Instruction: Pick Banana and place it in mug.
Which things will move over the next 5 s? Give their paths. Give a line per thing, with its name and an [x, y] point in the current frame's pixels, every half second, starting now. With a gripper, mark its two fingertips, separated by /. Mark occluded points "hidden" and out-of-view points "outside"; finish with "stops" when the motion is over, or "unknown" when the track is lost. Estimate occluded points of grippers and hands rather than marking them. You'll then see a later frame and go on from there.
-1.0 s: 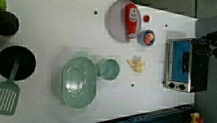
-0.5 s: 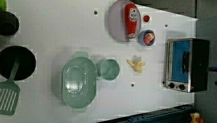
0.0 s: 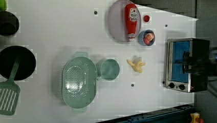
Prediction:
peeled yellow toy banana: [137, 65] [137, 65] [136, 65] [138, 61] [145, 58] [162, 60] [172, 55] [142, 66] [119, 68] [115, 64] [111, 65]
black robot gripper: [183, 71]/[174, 62] [155, 71]/[151, 67] [137, 71]/[134, 69] [136, 69]/[134, 68] [144, 66]/[143, 65] [160, 69]/[159, 67] [169, 66]/[168, 65] [140, 77]/[138, 76] [116, 79]/[115, 78] [111, 73]/[111, 72] [117, 70]/[119, 70]

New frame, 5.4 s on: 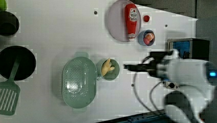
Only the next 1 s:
black robot gripper: [124, 67]/[127, 68] [179, 57]/[182, 59] [198, 62]/[201, 62]

